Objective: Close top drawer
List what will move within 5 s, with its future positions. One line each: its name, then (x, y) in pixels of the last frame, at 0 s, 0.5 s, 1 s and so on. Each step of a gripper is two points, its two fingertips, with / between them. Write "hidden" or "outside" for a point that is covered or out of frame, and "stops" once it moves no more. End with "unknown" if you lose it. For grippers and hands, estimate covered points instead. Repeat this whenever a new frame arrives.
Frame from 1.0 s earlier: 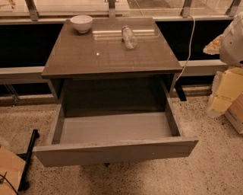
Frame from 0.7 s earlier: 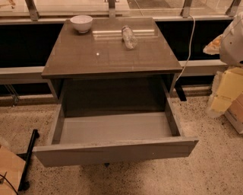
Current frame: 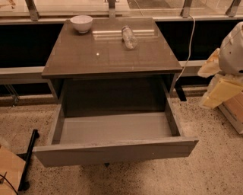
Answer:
grey top drawer: (115, 119) (115, 119) (115, 119) (115, 119) (115, 119) (115, 118) (115, 114) (115, 113) (114, 111) (114, 104) (113, 99)
robot gripper with yellow padded fingers: (199, 74)/(202, 106) (195, 103)/(198, 112) (193, 127)/(195, 131) (189, 135)/(191, 139) (185, 142)/(186, 147) (178, 149)/(180, 154) (173, 151)/(175, 155) (172, 150)/(174, 154) (170, 146)/(172, 150) (167, 137)/(169, 141) (165, 132)/(167, 136)

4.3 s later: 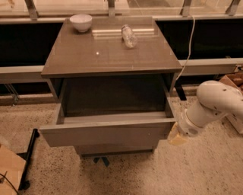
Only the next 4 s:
grey top drawer: (114, 106) (113, 101) (113, 95) (112, 92) (112, 92) (112, 88) (112, 86) stops
robot gripper with yellow padded fingers: (168, 139)/(170, 142) (166, 133)/(168, 137) (164, 128)/(166, 132) (161, 122)/(163, 126) (156, 113)/(157, 116) (153, 106)/(155, 109) (151, 99)/(152, 102) (149, 94)/(151, 101) (150, 92)/(153, 110)

